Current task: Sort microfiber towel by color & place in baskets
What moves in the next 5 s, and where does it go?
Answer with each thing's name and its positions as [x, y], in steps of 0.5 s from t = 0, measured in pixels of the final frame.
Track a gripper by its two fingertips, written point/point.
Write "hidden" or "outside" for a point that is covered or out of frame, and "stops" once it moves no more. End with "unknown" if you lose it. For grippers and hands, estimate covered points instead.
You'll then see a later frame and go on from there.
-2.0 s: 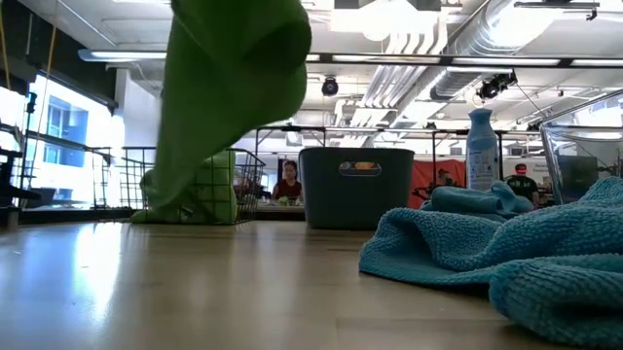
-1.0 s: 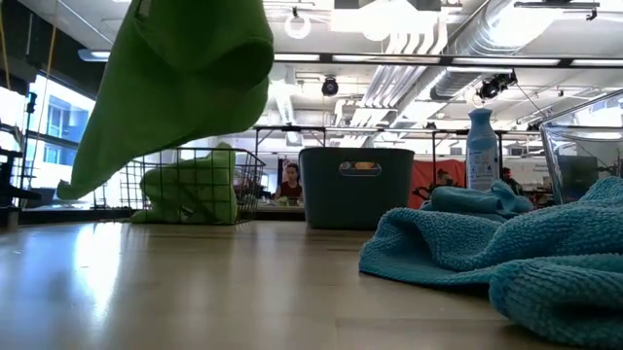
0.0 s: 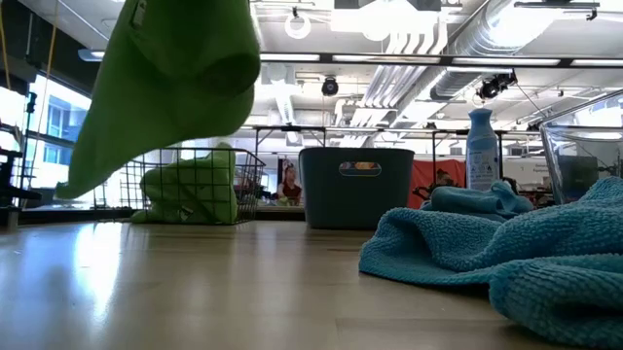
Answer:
green microfiber towel: [171, 68] [196, 57] [220, 46] [234, 39] [210, 54] [188, 95] [172, 136] [166, 161] [162, 174] [159, 185] [159, 189]
robot's left gripper: outside outside outside outside outside [202, 60]/[202, 60] [199, 102]/[199, 102] [196, 142]/[196, 142] [187, 167]/[187, 167] [183, 197]/[183, 197] [180, 209]/[186, 209]
robot's right gripper: outside [490, 10]/[499, 46] [488, 8]/[492, 47] [457, 12]/[469, 46] [443, 28]/[460, 57] [442, 30]/[459, 58] [443, 30]/[459, 58] [443, 30]/[459, 58] [443, 30]/[459, 59] [441, 33]/[459, 61] [436, 45]/[454, 71]

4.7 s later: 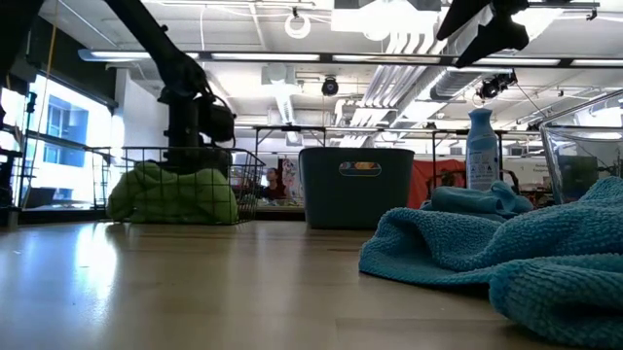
robot's left gripper: [181, 209]/[181, 208] [179, 204]/[191, 203] [179, 182]/[201, 177] [182, 146]/[203, 138] [240, 65]/[252, 42] outside outside outside stops
robot's right gripper: [437, 42]/[455, 68] [436, 45]/[454, 71] [437, 45]/[453, 71] [435, 43]/[451, 69] [423, 35]/[442, 63] [447, 52]/[469, 79] [441, 49]/[461, 79] [469, 134]/[493, 145] [476, 192]/[499, 193] [476, 207]/[491, 204] [482, 192]/[483, 192]

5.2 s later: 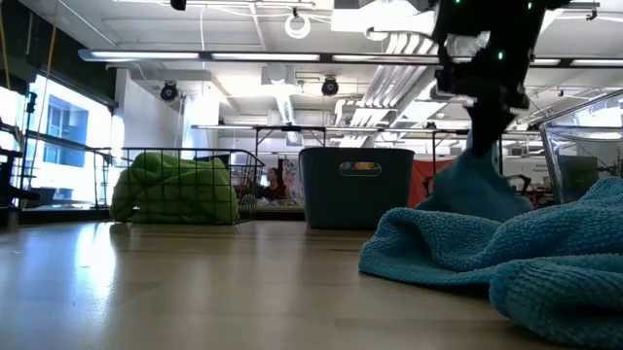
blue microfiber towel: [474, 191] [467, 153] [460, 115] [454, 78] [502, 5] [563, 18] [611, 29] hidden hidden hidden hidden
robot's right gripper: [477, 156]/[477, 156] [450, 70]/[450, 70] outside outside outside outside outside outside outside outside outside

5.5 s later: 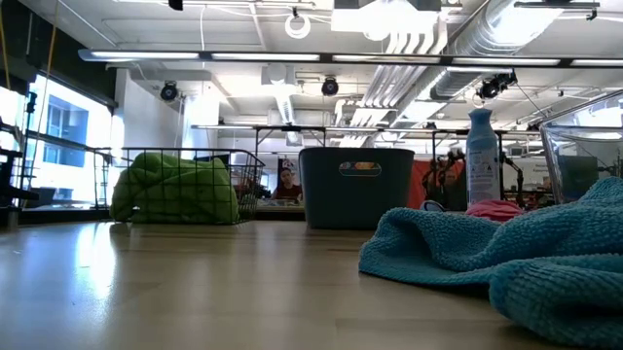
robot's right gripper: outside outside outside outside outside outside outside outside outside/[440, 23] outside/[494, 50] [589, 111]/[517, 158]

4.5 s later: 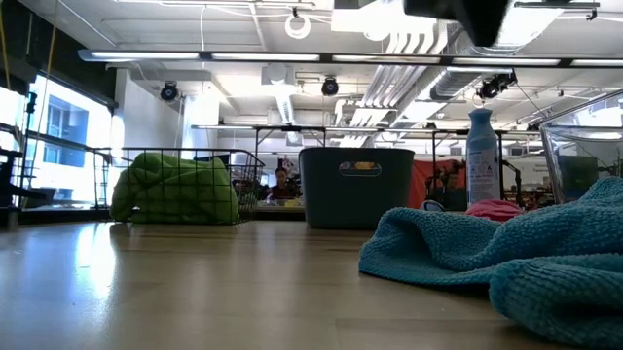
blue microfiber towel: [531, 261] [531, 261] [531, 261] [528, 261] [497, 242] [430, 175] [482, 68] [589, 31] hidden hidden hidden
robot's right gripper: outside/[494, 50] [589, 111]/[517, 158] [564, 182]/[505, 206] [572, 284]/[509, 275] [499, 267]/[496, 266] [367, 100]/[367, 101] outside outside outside outside outside

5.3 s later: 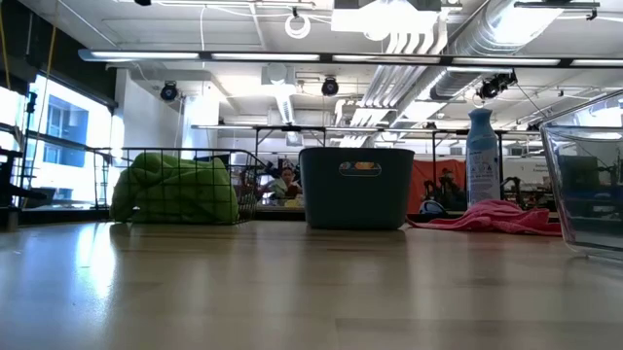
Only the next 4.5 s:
robot's right gripper: outside outside outside outside outside outside outside/[488, 8] outside outside outside

